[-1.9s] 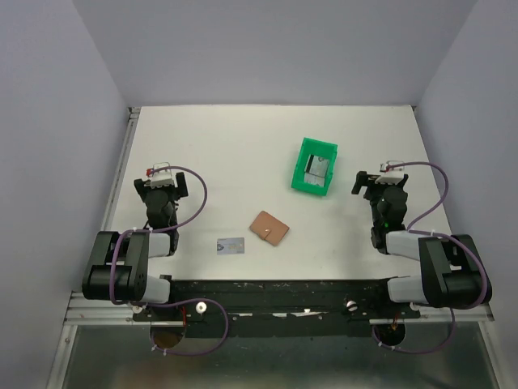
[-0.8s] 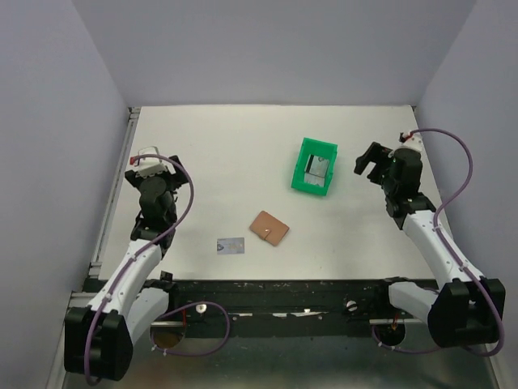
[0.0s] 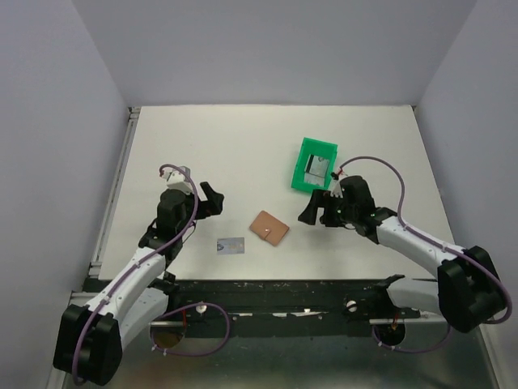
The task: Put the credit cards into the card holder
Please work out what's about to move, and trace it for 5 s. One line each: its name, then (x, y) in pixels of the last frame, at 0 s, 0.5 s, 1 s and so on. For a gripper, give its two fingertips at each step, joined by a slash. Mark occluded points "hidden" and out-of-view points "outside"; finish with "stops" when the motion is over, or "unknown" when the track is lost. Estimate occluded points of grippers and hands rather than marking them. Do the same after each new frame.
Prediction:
brown leather card holder: (270, 229) (270, 229) (270, 229) (269, 229) (270, 231) (272, 235) (272, 246) (275, 248) (276, 243) (268, 221) (267, 214)
robot's left gripper: (200, 198)/(222, 194) (222, 201)/(241, 201) (244, 214)/(258, 216) (251, 221)/(262, 223) (246, 211)/(261, 214) (250, 205)/(264, 217) (264, 222)/(270, 235) (272, 237)/(272, 237) (271, 232)/(271, 232) (249, 210)/(249, 210) (253, 209)/(253, 209)
robot's right gripper: (300, 218)/(319, 220) (287, 221)/(303, 220) (279, 226)/(291, 225) (282, 230)/(283, 230) (286, 230)/(286, 230) (290, 232)/(290, 232) (290, 241)/(290, 241) (292, 241)/(292, 241) (293, 240)/(300, 228) (297, 223)/(304, 220) (289, 210)/(294, 211)

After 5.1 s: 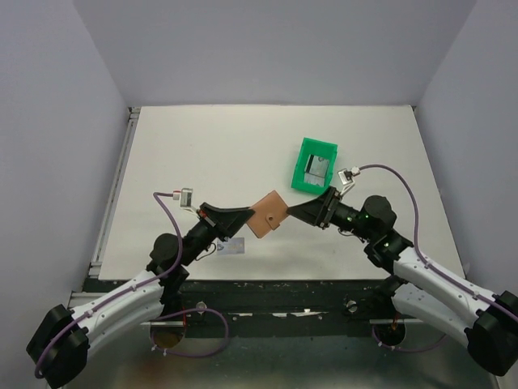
brown leather card holder: (268, 214) (270, 213) (278, 216) (285, 241) (286, 248) (286, 247) (284, 239) (276, 222) (278, 220) stops
robot's left gripper: (253, 209)/(253, 209) (257, 208)/(257, 208) (258, 204)/(261, 215) (267, 227)/(271, 240) (272, 240)/(273, 254) (281, 256)/(281, 258) (278, 249)/(278, 249) (272, 225)/(272, 225) (278, 230)/(278, 230) stops
robot's right gripper: (288, 209)/(293, 211) (279, 207)/(280, 207) (287, 209)/(287, 209) (293, 236)/(293, 236) (291, 239)/(291, 239) (291, 239)/(291, 239) (294, 232)/(300, 219) (295, 212)/(308, 206) (285, 214)/(298, 215) (279, 218)/(291, 221) (291, 220)/(304, 223)

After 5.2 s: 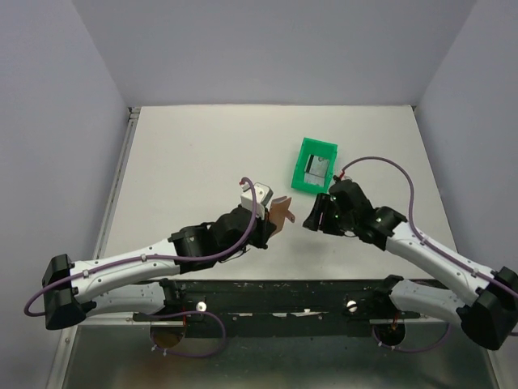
brown leather card holder: (277, 216) (278, 220) (285, 230) (290, 233) (283, 236) stops
silver credit card: hidden hidden (231, 246) (231, 246) (231, 246) (231, 246) (231, 246) (231, 246) (231, 248) (227, 254) (224, 258)
robot's left gripper: (275, 225)/(275, 225) (274, 227)/(274, 227) (289, 234)/(289, 234) (285, 236)/(293, 238) (258, 226)/(272, 228) (223, 243)/(235, 240) (221, 237)/(230, 235) (233, 230)/(239, 230) (241, 235)/(241, 235) (237, 247)/(237, 247) (229, 242)/(237, 241)
robot's right gripper: (305, 223)/(319, 226) (301, 219)/(315, 218) (316, 229)/(329, 227) (320, 239)/(335, 237) (318, 241)/(333, 240) (302, 242)/(315, 242) (292, 239)/(304, 237) (297, 243)/(310, 241) stops

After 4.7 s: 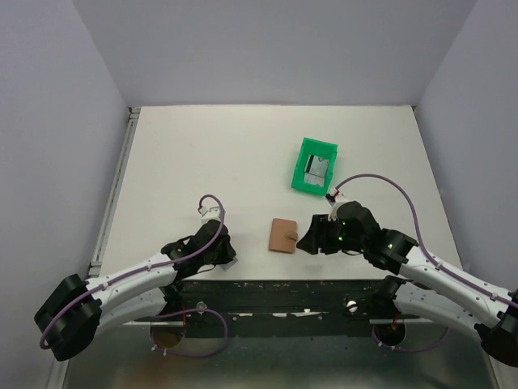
silver credit card: (224, 258) (224, 258) (224, 258) (224, 258) (226, 260) (227, 268) (229, 275) (230, 278) (230, 282) stops
robot's left gripper: (235, 252)/(235, 252) (226, 234)/(236, 232) (216, 239)/(227, 237) (216, 239)/(226, 238) (224, 244)/(231, 244) (225, 253)/(231, 252) (227, 258)/(233, 257) (227, 260)/(233, 259) (227, 263)/(235, 262) (222, 266)/(231, 265) (221, 267)/(228, 266)
robot's right gripper: (298, 244)/(310, 243) (298, 244)/(311, 242) (298, 245)/(311, 243) (298, 245)/(311, 244) (298, 246)/(311, 244) (299, 247)/(312, 246) (298, 247)/(311, 246) (276, 266)/(288, 265) (250, 282)/(263, 282) (243, 283)/(256, 285) (237, 286)/(248, 288)

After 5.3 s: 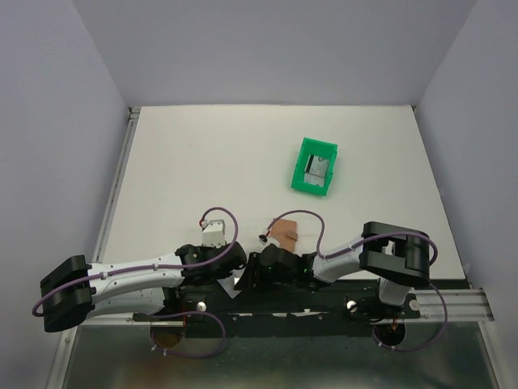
silver credit card: (230, 284) (228, 284) (245, 263) (262, 241) (275, 224) (276, 226) (276, 228) (281, 233) (290, 239) (298, 244) (301, 235)
robot's left gripper: (222, 268)/(226, 267) (224, 267)/(227, 267) (218, 254)/(230, 252) (221, 225)/(234, 225) (253, 221)/(263, 227) (265, 223)/(271, 228) (271, 227)/(271, 227) (289, 240)/(289, 240) (295, 244)/(295, 244) (296, 243)/(296, 243) (269, 222)/(276, 231)
robot's right gripper: (235, 287)/(244, 288) (238, 287)/(238, 287) (244, 280)/(244, 280) (278, 240)/(278, 240) (285, 235)/(285, 235) (281, 240)/(281, 240) (284, 241)/(286, 239) (302, 240)/(308, 230) (300, 244)/(305, 237) (299, 243)/(299, 243) (310, 233)/(310, 233)

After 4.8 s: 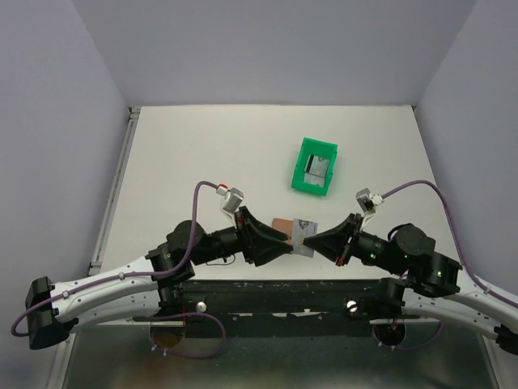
silver credit card: (303, 238) (298, 231) (288, 228) hidden hidden (303, 242) (303, 242) (305, 241) (301, 240) (297, 239) (288, 238)
robot's left gripper: (288, 235)/(292, 245) (255, 222)/(266, 226) (250, 231)/(262, 234) (249, 236)/(262, 238) (249, 237)/(262, 239) (251, 239)/(264, 240) (253, 240)/(264, 242) (262, 234)/(267, 234) (262, 237)/(265, 238) (266, 239)/(268, 239) (269, 240)/(269, 240)
robot's right gripper: (304, 238)/(304, 238) (301, 232)/(301, 232) (289, 228)/(289, 228) (286, 232)/(286, 232) (297, 235)/(297, 235) (305, 239)/(305, 239) (305, 241)/(305, 241) (305, 241)/(305, 241) (303, 243)/(303, 243) (299, 240)/(299, 240) (288, 240)/(288, 240)

